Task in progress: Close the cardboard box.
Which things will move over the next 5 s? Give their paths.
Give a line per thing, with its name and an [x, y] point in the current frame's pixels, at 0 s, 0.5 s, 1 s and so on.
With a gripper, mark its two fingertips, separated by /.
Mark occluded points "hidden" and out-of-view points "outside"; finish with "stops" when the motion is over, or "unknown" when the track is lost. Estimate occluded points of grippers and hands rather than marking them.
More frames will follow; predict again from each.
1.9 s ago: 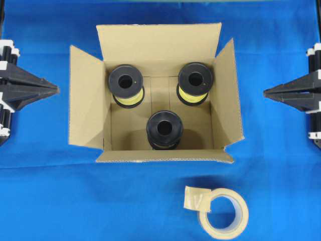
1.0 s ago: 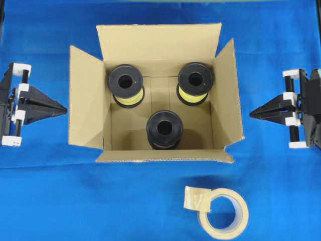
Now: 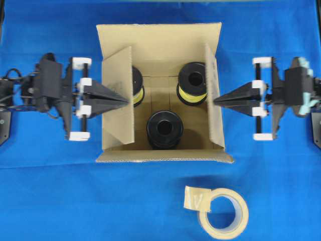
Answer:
cardboard box: [162, 94] [162, 94] [162, 94] [162, 91] [162, 88] [162, 88] [162, 88] [162, 88] [162, 87] stops
robot's left gripper: [126, 102]/[126, 105] [145, 106]/[145, 109] [147, 111]/[147, 113] [168, 75]/[168, 77] [178, 59]/[179, 61] [179, 60]/[179, 62] [179, 60]/[179, 62] [179, 60]/[179, 62] [179, 61]/[179, 63] stops
robot's right gripper: [216, 104]/[216, 100] [188, 105]/[188, 101] [187, 106]/[187, 102] [187, 106]/[187, 102] [187, 107]/[187, 103] [185, 107]/[185, 103] [201, 130]/[200, 125] [229, 203]/[227, 199] [222, 197]/[220, 192] [212, 133]/[211, 128] [205, 124]/[205, 120]

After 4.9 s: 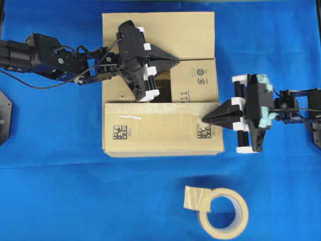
cardboard box: [161, 86] [161, 86] [161, 86] [161, 86] [161, 86] [161, 95] [162, 105] stops
robot's left gripper: [179, 62]/[179, 65] [180, 66]/[180, 68] [173, 46]/[173, 48] outside outside/[157, 2] [159, 18]/[159, 21] [153, 71]/[153, 73] [145, 94]/[145, 96] [144, 98]/[144, 100] [144, 98]/[144, 101] [135, 106]/[135, 108]
robot's right gripper: [205, 123]/[205, 119] [204, 124]/[204, 120] [203, 124]/[203, 120] [203, 123]/[203, 120] [203, 123]/[203, 120] [202, 123]/[202, 119] [202, 123]/[202, 119] [201, 123]/[201, 119] [198, 106]/[199, 102] [200, 104]/[200, 100] [199, 102]/[199, 99]

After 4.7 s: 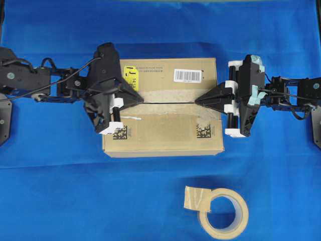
robot's left gripper: [141, 102]/[141, 104] [130, 104]/[130, 107] [118, 106]/[118, 108] [120, 104]/[120, 107] stops

